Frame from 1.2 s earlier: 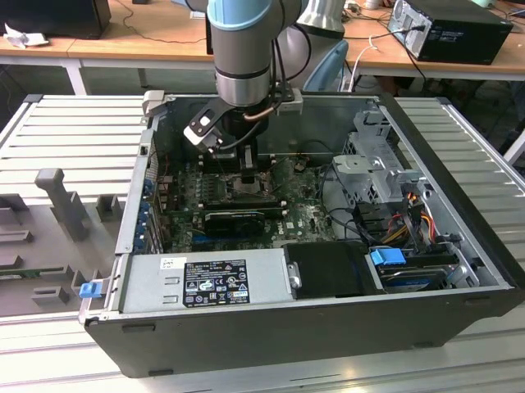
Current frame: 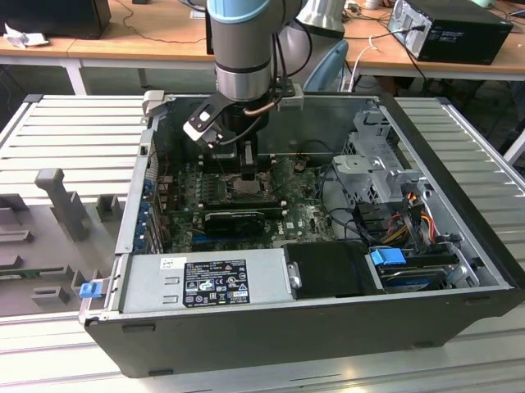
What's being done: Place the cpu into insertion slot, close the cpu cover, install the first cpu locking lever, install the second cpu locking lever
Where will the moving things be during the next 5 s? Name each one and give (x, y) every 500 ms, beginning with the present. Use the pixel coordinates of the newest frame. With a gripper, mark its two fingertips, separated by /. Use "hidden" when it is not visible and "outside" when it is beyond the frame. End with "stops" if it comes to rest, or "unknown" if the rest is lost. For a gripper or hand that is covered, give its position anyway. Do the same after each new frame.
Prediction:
gripper: (248, 181)/(248, 180) (249, 179)/(249, 179) (253, 179)/(253, 179) (253, 177)/(253, 177) (253, 176)/(253, 175) (253, 174)/(253, 174) (253, 172)/(253, 172) (255, 172)/(255, 171) stops

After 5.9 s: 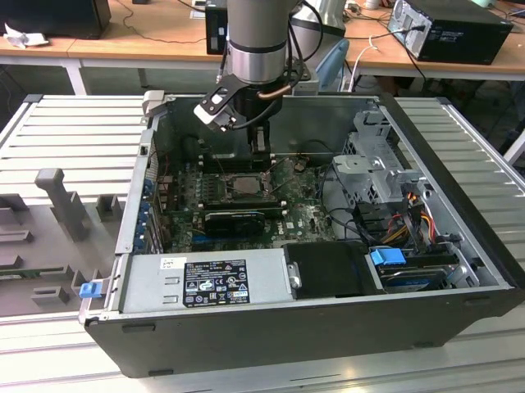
gripper: (258, 170)/(258, 170) (258, 170)/(258, 170) (258, 170)/(258, 169) (258, 168)/(258, 168) (259, 167)/(259, 166) (260, 165)/(260, 165) (262, 164)/(262, 164) (267, 164)/(267, 164) (271, 164)/(271, 164) (277, 164)/(277, 163) (280, 163)/(280, 163)

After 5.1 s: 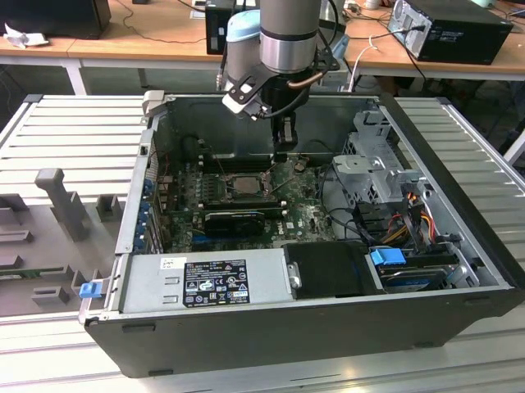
gripper: (280, 163)/(280, 162) (281, 162)/(281, 162) (284, 162)/(284, 162) (292, 162)/(292, 162) (298, 162)/(298, 162) (300, 163)/(300, 163) (300, 166)/(300, 166) (301, 169)/(301, 169) (300, 171)/(300, 171) stops

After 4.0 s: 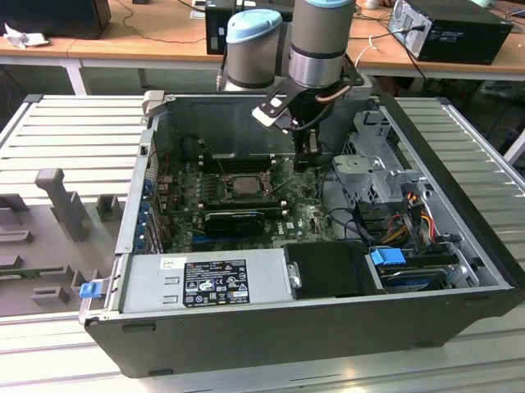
gripper: (300, 171)/(300, 171) (299, 171)/(299, 171) (297, 171)/(297, 171) (297, 171)/(297, 171) (296, 171)/(296, 171) (295, 171)/(295, 171) (293, 171)/(293, 171) (292, 172)/(292, 171) (290, 172)/(290, 171) (287, 172)/(287, 171) (284, 172)/(284, 172)

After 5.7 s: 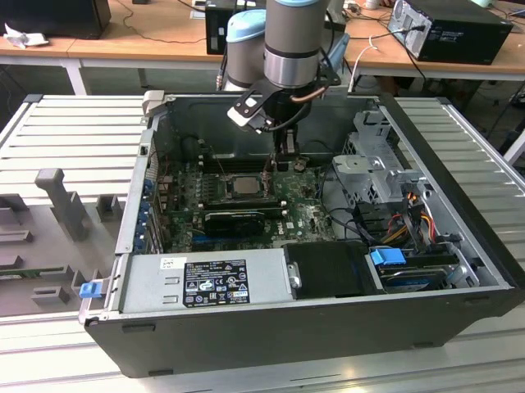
metal cpu socket cover: (268, 171) (266, 171) (264, 171) (260, 174) (251, 182) (247, 185) stops
gripper: (281, 172)/(281, 172) (278, 172)/(278, 172) (276, 172)/(276, 172) (274, 172)/(274, 172) (272, 172)/(272, 172) (270, 173)/(270, 173) (267, 175)/(267, 175) (261, 178)/(261, 178) (253, 180)/(253, 179) (250, 180)/(250, 179) (248, 180)/(248, 180)

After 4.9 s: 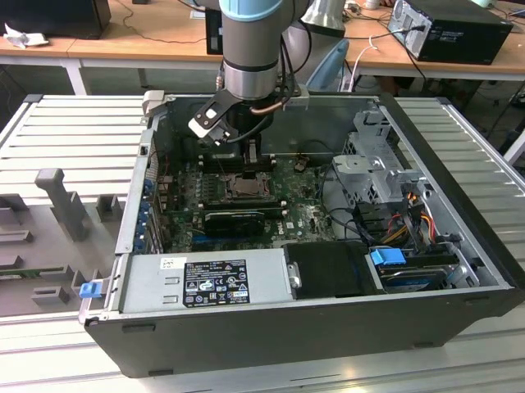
gripper: (248, 180)/(248, 180) (247, 179)/(247, 179) (246, 177)/(246, 177) (247, 173)/(247, 173) (247, 168)/(247, 168) (247, 163)/(247, 163) stops

